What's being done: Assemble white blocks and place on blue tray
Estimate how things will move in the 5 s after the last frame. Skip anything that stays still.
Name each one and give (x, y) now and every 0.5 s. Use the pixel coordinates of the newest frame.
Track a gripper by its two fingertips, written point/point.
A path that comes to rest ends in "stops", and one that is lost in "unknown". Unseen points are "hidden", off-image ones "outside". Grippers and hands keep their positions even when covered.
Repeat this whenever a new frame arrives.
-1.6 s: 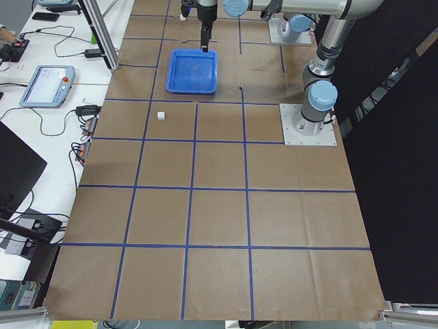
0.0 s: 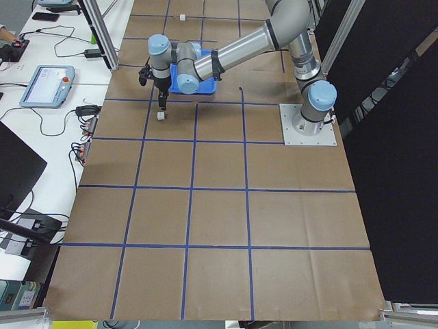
small white block: (161, 115) (161, 115) (161, 115) (167, 105) (179, 86) (190, 69) (192, 69) (194, 70) (196, 71) stops
small white block: (183, 17) (183, 17) (183, 17) hidden hidden hidden hidden hidden (183, 16) (184, 9) (185, 3)
right gripper: (163, 111)/(164, 105) (162, 114)/(162, 108) (160, 117)/(161, 112) (165, 108)/(168, 103) (177, 89)/(180, 84) (187, 71)/(192, 67) (189, 71)/(195, 68) (190, 71)/(198, 70) (191, 69)/(201, 69) (190, 65)/(204, 65) (189, 60)/(207, 60)

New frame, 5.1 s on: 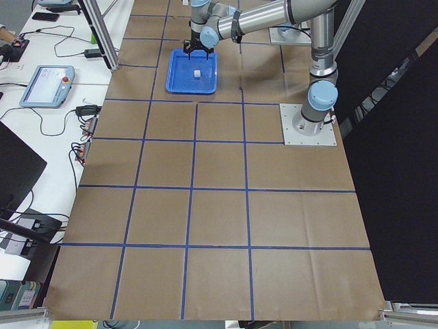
small white block: (185, 2) (184, 15) (185, 28) (187, 42) (190, 55) (192, 64) (194, 66) (195, 67) stops
right gripper: (189, 59)/(207, 59) (195, 45)/(214, 43) (200, 36)/(219, 32) (203, 40)/(215, 35) (206, 44)/(212, 38) (209, 45)/(210, 39) (210, 43)/(211, 36) stops
left gripper: (181, 1)/(189, 1) (181, 14)/(189, 14) (181, 27)/(189, 27) (184, 40)/(192, 40) (187, 54)/(194, 54) (189, 63)/(197, 63) (191, 65)/(199, 65) (192, 66)/(200, 66) stops

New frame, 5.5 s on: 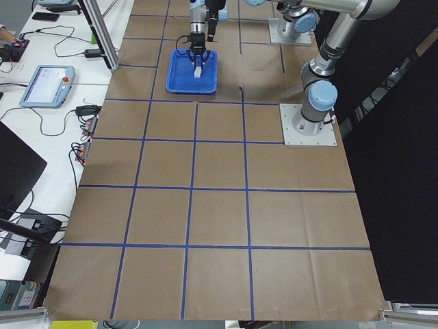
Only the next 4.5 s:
left gripper: (195, 68)/(203, 68) (195, 68)/(202, 68) (194, 68)/(202, 68) (191, 64)/(202, 65) (187, 58)/(200, 59) (183, 50)/(198, 52) (192, 29)/(199, 28) (198, 14)/(200, 12) outside outside

